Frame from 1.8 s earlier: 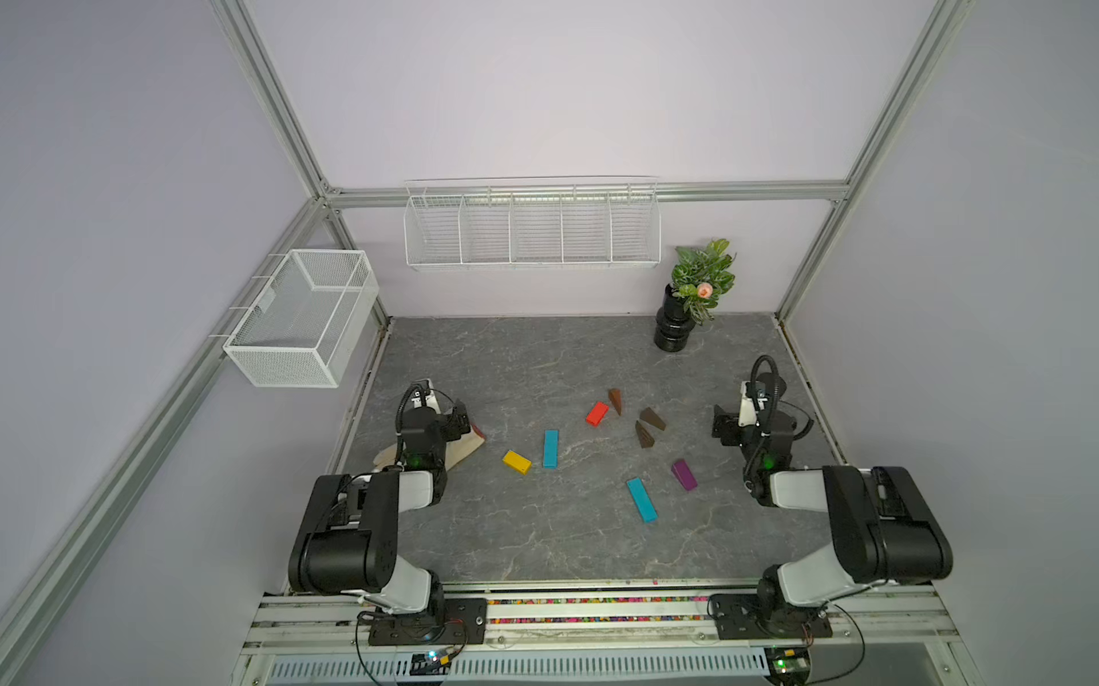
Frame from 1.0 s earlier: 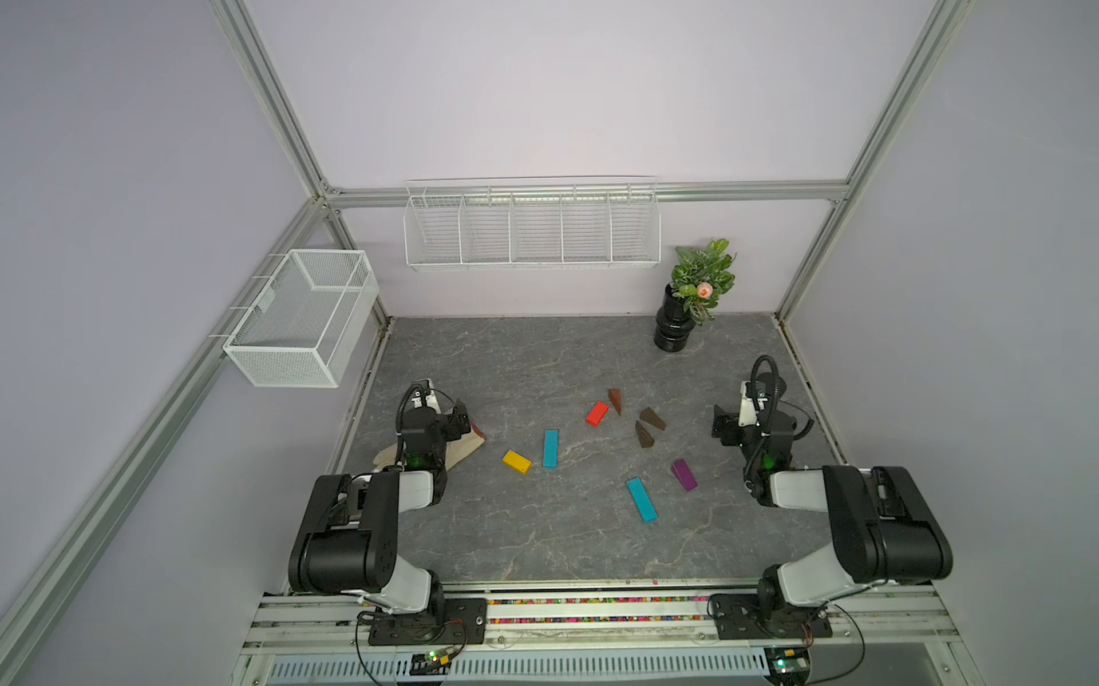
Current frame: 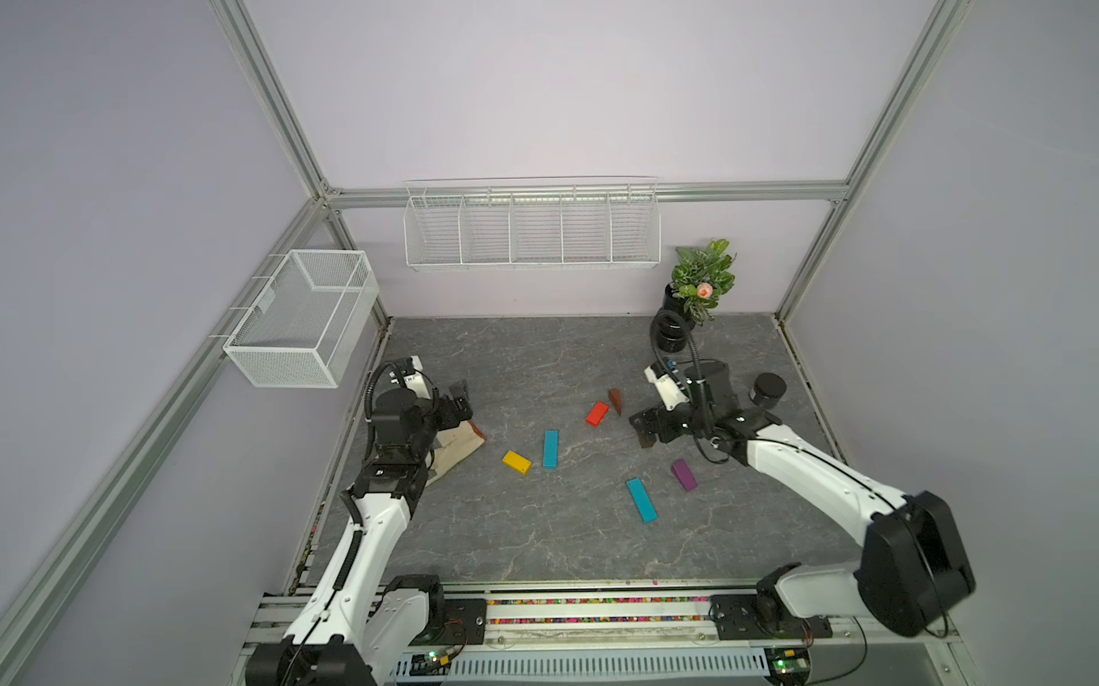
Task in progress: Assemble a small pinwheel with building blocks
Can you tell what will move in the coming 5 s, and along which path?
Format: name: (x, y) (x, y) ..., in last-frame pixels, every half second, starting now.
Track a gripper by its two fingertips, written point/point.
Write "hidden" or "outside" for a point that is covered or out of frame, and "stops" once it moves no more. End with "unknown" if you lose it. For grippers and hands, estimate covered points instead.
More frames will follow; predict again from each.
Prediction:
red rectangular block: (598, 413) hidden hidden hidden (579, 425) stops
yellow rectangular block: (517, 461) (517, 461) (517, 461) (517, 461) (517, 461) (517, 461) (517, 461) (517, 461) (517, 462) (523, 443) (555, 413)
robot's left gripper: (421, 392)/(463, 382) (433, 431)/(471, 418) (440, 434)/(477, 419) (443, 433)/(479, 417) (446, 434)/(481, 418) (456, 438)/(491, 424) (501, 449)/(531, 448) (501, 452)/(534, 458) (505, 457)/(534, 466) (514, 441)/(536, 447) (542, 390)/(564, 390)
robot's right gripper: (630, 420)/(660, 406) (583, 432)/(607, 411) (581, 425)/(603, 401) (587, 420)/(603, 406) (571, 420)/(594, 417) (563, 424)/(597, 421) (593, 402)/(630, 402) (625, 425)/(664, 427) (631, 427)/(670, 430) (636, 428)/(676, 432) (641, 429)/(680, 434)

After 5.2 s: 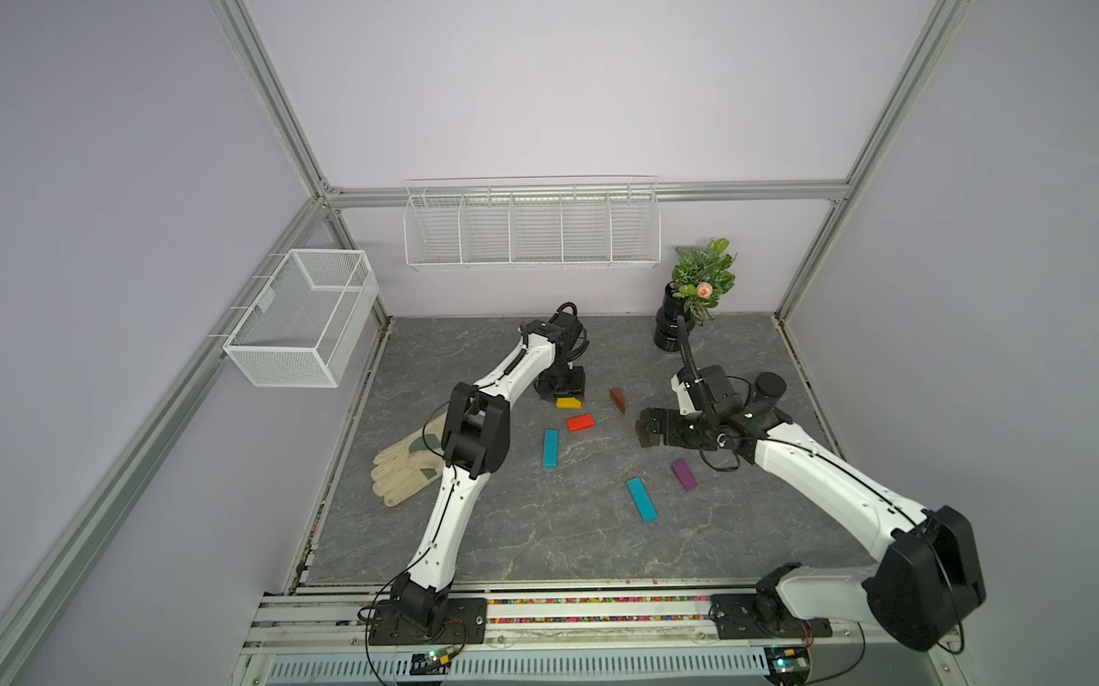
robot's left gripper: (561, 402)/(582, 401) (565, 412)/(587, 409) (566, 409)/(592, 403) (544, 405)/(570, 393) (508, 440)/(536, 426) (508, 451)/(536, 436) (515, 471)/(543, 456) stops
robot's right gripper: (642, 430)/(681, 434) (637, 432)/(674, 434) (623, 410)/(658, 410) (607, 401)/(640, 400) (566, 405)/(599, 402) (560, 406)/(594, 403) (556, 413)/(591, 407) (562, 415)/(589, 409) (556, 419)/(592, 412) (553, 408)/(589, 410) (562, 409)/(587, 409)

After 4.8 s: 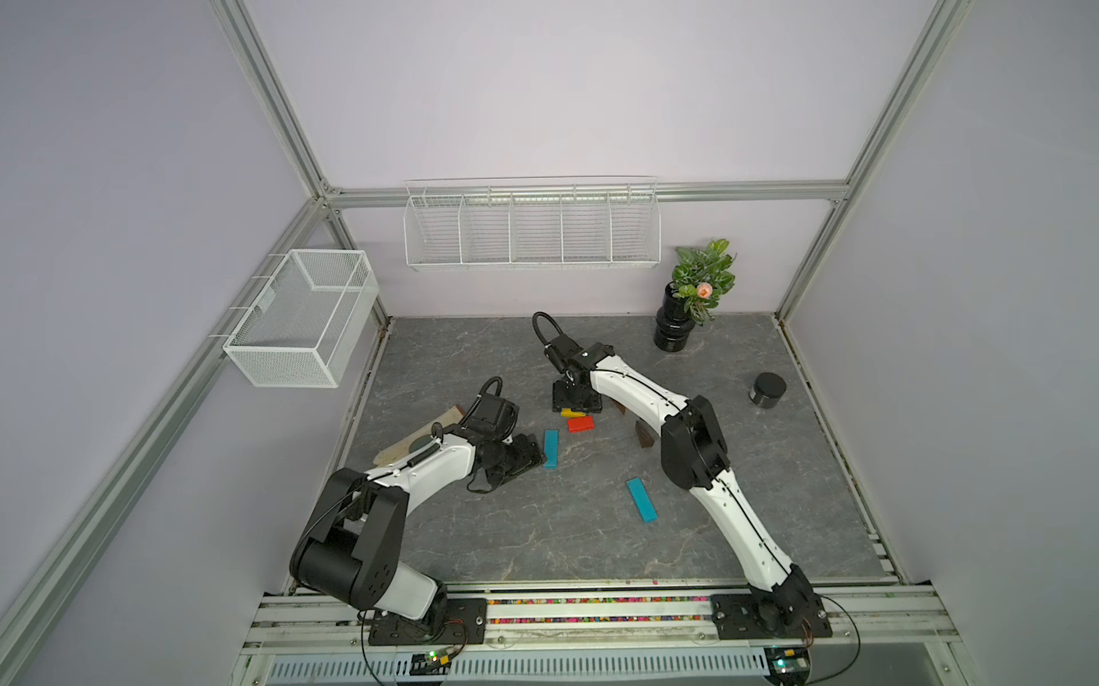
robot's left gripper: (517, 475)/(545, 460) (516, 476)/(545, 460) (517, 476)/(545, 460) (517, 476)/(545, 460) (517, 476)/(545, 460) (517, 476)/(546, 460) (517, 477)/(545, 461) (517, 478)/(545, 462) (517, 477)/(545, 462) (514, 468)/(544, 455) (526, 449)/(553, 444)
robot's right gripper: (560, 408)/(587, 409) (562, 411)/(585, 408) (562, 415)/(586, 410) (559, 419)/(591, 410) (563, 424)/(598, 416) (563, 425)/(596, 420) (561, 424)/(592, 419) (562, 422)/(590, 419) (560, 422)/(590, 418) (559, 419)/(596, 414) (614, 411)/(653, 412)

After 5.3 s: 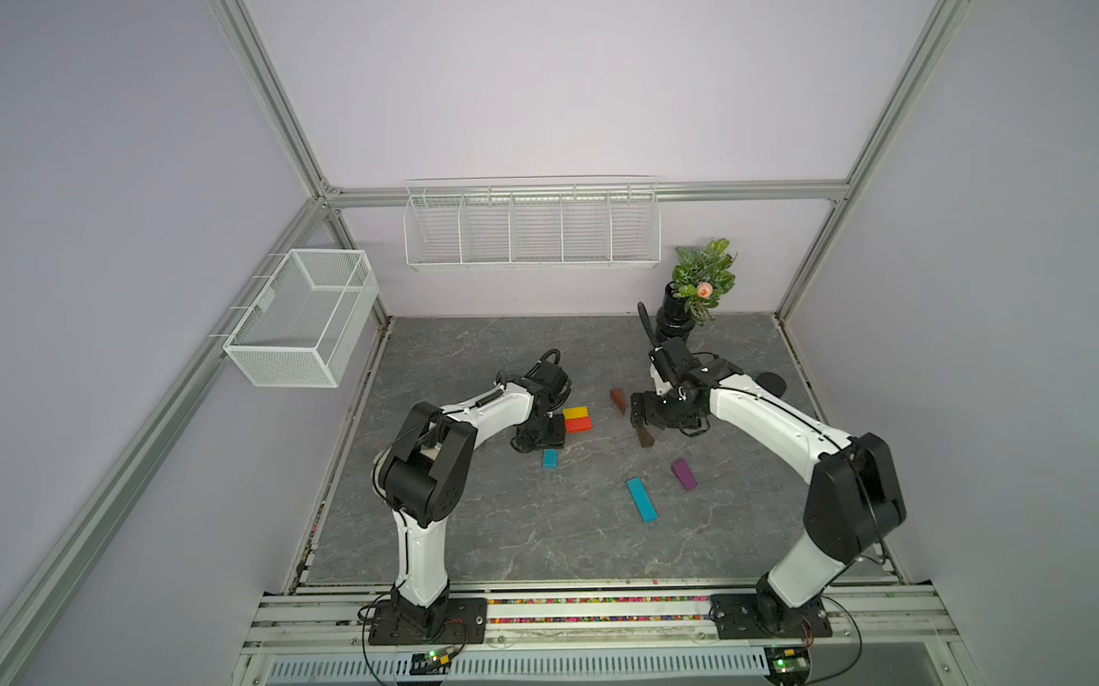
long teal block: (549, 451) (561, 492) (563, 511) stops
dark brown wedge block: (644, 436) (644, 436) (644, 436) hidden hidden (607, 450) (605, 452) (589, 461) (555, 467) (552, 461) (546, 455)
robot's left gripper: (541, 449)/(560, 448) (554, 489)/(569, 490) (545, 471)/(579, 472) (520, 471)/(554, 466) (536, 453)/(572, 451) (591, 430)/(623, 438) (598, 447)/(613, 451) (585, 465)/(594, 468) (553, 467)/(562, 469) (546, 456)/(557, 462) (544, 439)/(555, 447)
robot's right gripper: (632, 420)/(672, 421) (637, 429)/(673, 426) (629, 439)/(657, 433) (609, 454)/(625, 450) (594, 448)/(630, 445) (657, 423)/(695, 432) (668, 429)/(705, 440) stops

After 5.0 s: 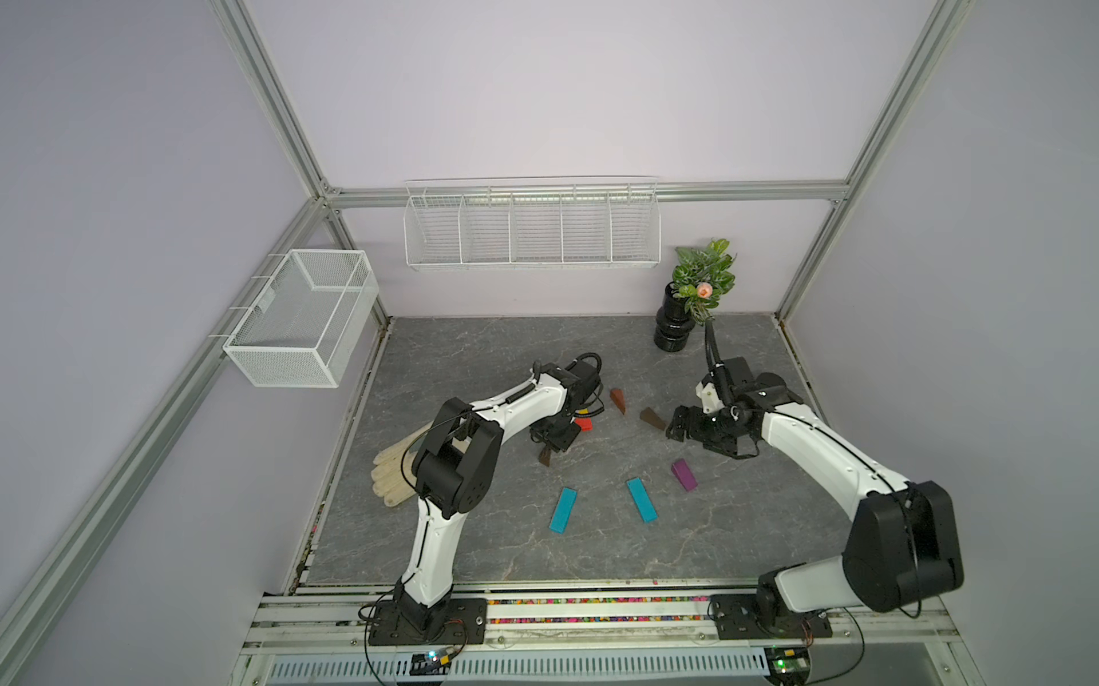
reddish brown wedge block: (616, 400) (616, 400) (616, 400) (616, 400) (616, 400) (616, 400) (610, 395) (591, 391) (574, 393) stops
robot's left gripper: (544, 439)/(555, 448) (549, 442)/(554, 447) (553, 438)/(556, 443) (553, 434)/(558, 441) (547, 422)/(562, 437) (526, 420)/(552, 426) (502, 449)/(532, 447) stops
robot's right gripper: (667, 434)/(702, 445) (667, 435)/(702, 446) (668, 437)/(703, 448) (668, 436)/(703, 448) (663, 420)/(699, 429) (618, 398)/(649, 394) (611, 406)/(620, 403) (579, 387)/(586, 385) (564, 395)/(572, 392) stops

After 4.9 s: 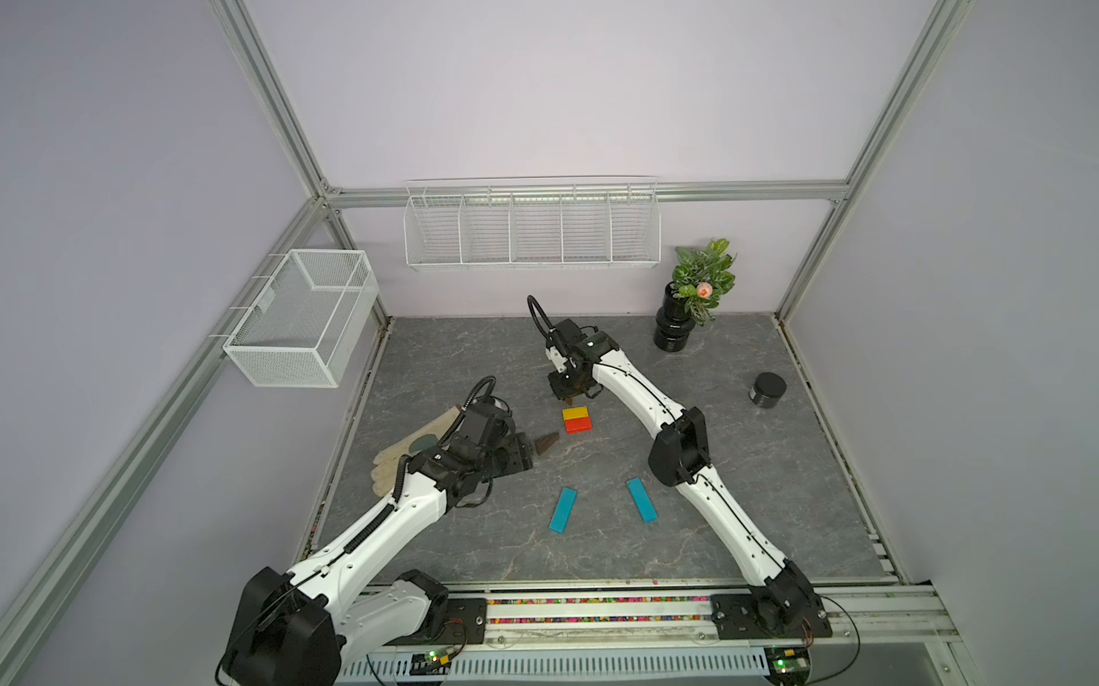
robot's left gripper: (502, 457)/(531, 449) (503, 457)/(532, 449) (503, 457)/(532, 449) (502, 458)/(531, 450) (503, 453)/(534, 446) (555, 421)/(586, 419) (628, 417)/(659, 419) (642, 424)/(673, 424) (648, 420)/(663, 421) (637, 412)/(644, 414) (601, 386)/(607, 388)
robot's right gripper: (559, 394)/(567, 391) (555, 392)/(562, 389) (548, 393)/(556, 390) (545, 397)/(557, 393) (540, 384)/(563, 376) (574, 339)/(603, 330) (680, 377)/(716, 375) (725, 410)/(763, 418) (723, 414)/(760, 423) (723, 419)/(758, 428) (721, 422)/(756, 433)

